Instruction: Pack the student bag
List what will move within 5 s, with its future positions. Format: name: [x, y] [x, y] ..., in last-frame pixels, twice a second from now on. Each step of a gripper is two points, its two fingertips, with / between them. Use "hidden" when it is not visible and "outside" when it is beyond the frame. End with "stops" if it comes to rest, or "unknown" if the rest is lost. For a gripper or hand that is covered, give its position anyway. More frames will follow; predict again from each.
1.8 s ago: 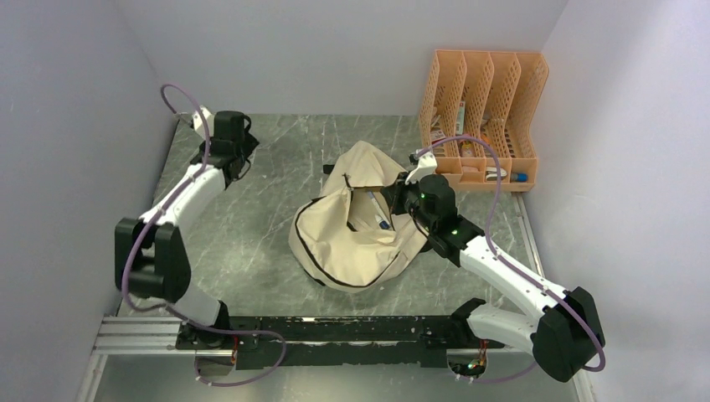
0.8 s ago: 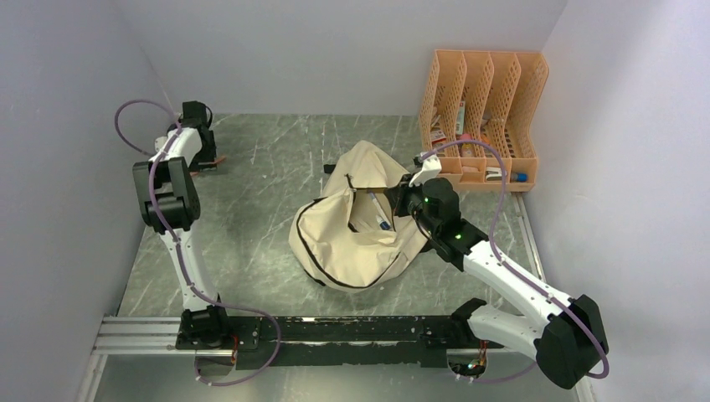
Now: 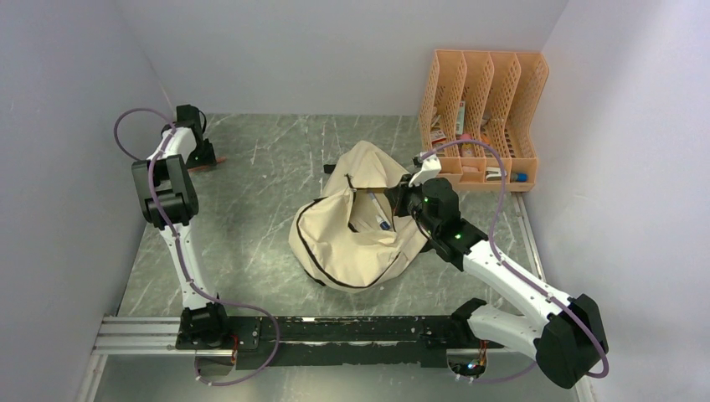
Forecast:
orange pen: [206, 165] [214, 167] [232, 179] [251, 189] [265, 195] [263, 197] [264, 197] [266, 197] [266, 197] [267, 198] [277, 200]
robot's left gripper: [216, 165]/[215, 162] [222, 167]/[221, 166] [241, 183]/[242, 181] [264, 194]/[265, 193] [268, 198]/[269, 198] [265, 203]/[267, 203] [264, 203]/[269, 202] [265, 195]/[273, 194] [266, 194]/[272, 193] [265, 197]/[271, 196] [270, 191]/[272, 191]

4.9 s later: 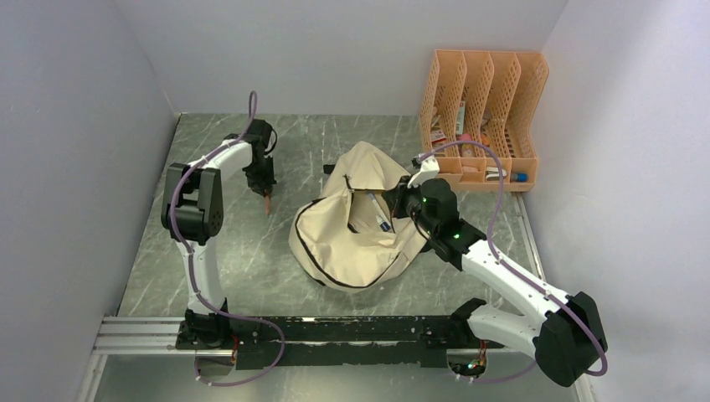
orange pen: [267, 199] [304, 203] [341, 207] [360, 212] [374, 214] [378, 213] [381, 215] [382, 216] [380, 214] [379, 212] [377, 208]
robot's left gripper: [269, 196]/[271, 195] [278, 152]/[280, 152] [340, 199]/[341, 200] [367, 223]/[368, 224] [376, 216]/[377, 216] [378, 204]/[380, 204] [379, 202]/[385, 200] [378, 203]/[387, 200] [357, 212]/[366, 213] [340, 215]/[352, 217] [351, 212]/[352, 213]

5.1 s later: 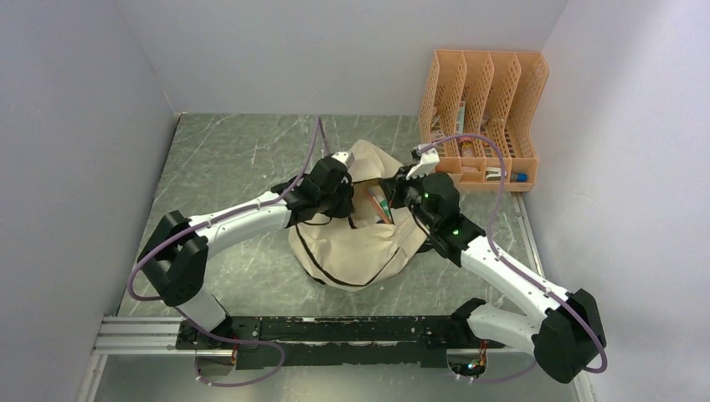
beige backpack: [356, 220] [348, 197] [337, 149] [326, 186] [324, 205] [323, 220] stops
robot's left gripper: [353, 209]/[353, 209] [355, 152]/[355, 152] [344, 95]/[344, 95] [328, 139]/[328, 139] [322, 187]/[322, 187] [306, 210]/[306, 210] [292, 211]/[302, 210] [285, 196]/[294, 194] [280, 193]/[288, 190] [274, 198]/[283, 195] [274, 201]/[282, 199]
robot's right gripper: [380, 180]/[380, 180] [375, 141]/[375, 141] [367, 86]/[367, 86] [356, 128]/[356, 128] [346, 174]/[346, 174] [323, 210]/[323, 210] [321, 220]/[321, 220] [322, 233]/[324, 230] [312, 189]/[316, 186] [297, 172]/[305, 169] [293, 179]/[302, 176]

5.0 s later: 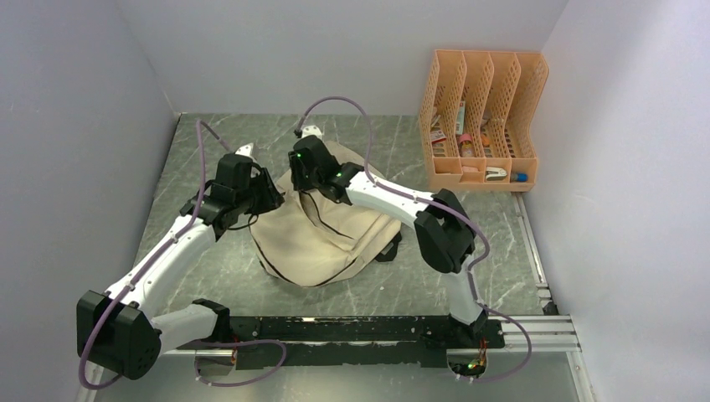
robot's left gripper: [274, 201]/[282, 199] [274, 201]/[282, 199] [274, 203]/[282, 201] [273, 203]/[282, 200] [274, 201]/[283, 198] [282, 186]/[291, 182] [288, 189]/[299, 183] [289, 195]/[299, 184] [298, 200]/[306, 189] [305, 199]/[305, 199] [304, 201]/[304, 201]
robot's right gripper: [292, 179]/[302, 177] [290, 186]/[298, 183] [295, 191]/[301, 189] [297, 193]/[297, 193] [296, 185]/[296, 185] [304, 192]/[304, 192] [307, 192]/[307, 192] [307, 192]/[307, 192] [306, 193]/[306, 193] [307, 194]/[307, 194] [316, 201]/[316, 201]

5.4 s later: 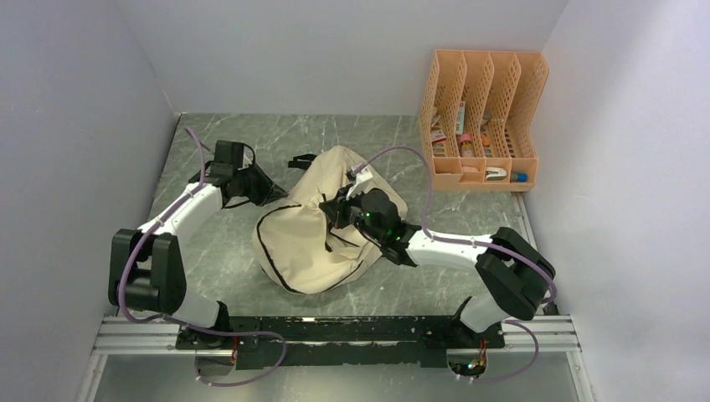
robot's left gripper: [287, 194]/[287, 194] [279, 174]/[292, 169] [290, 191]/[303, 207] [306, 195]/[312, 209] [312, 203]/[312, 204] [301, 196]/[301, 196] [295, 195]/[295, 196] [287, 193]/[287, 193] stops
robot's right gripper: [320, 204]/[320, 204] [317, 202]/[317, 202] [317, 202]/[317, 202] [318, 201]/[318, 201] [319, 200]/[319, 200] [315, 190]/[315, 190] [318, 207]/[318, 207] [335, 226]/[335, 226] [356, 231]/[356, 231] [351, 244]/[351, 244] [358, 240]/[359, 240]

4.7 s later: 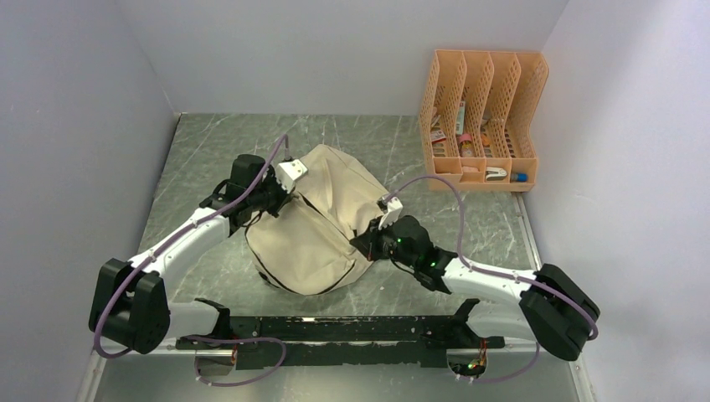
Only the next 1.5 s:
robot's left gripper: [288, 196]/[288, 196] [286, 193]/[286, 194] [277, 178]/[291, 191] [260, 140]/[290, 146]
robot's right gripper: [353, 241]/[353, 241] [361, 239]/[361, 238] [380, 217]/[387, 216] [386, 177]/[419, 178]

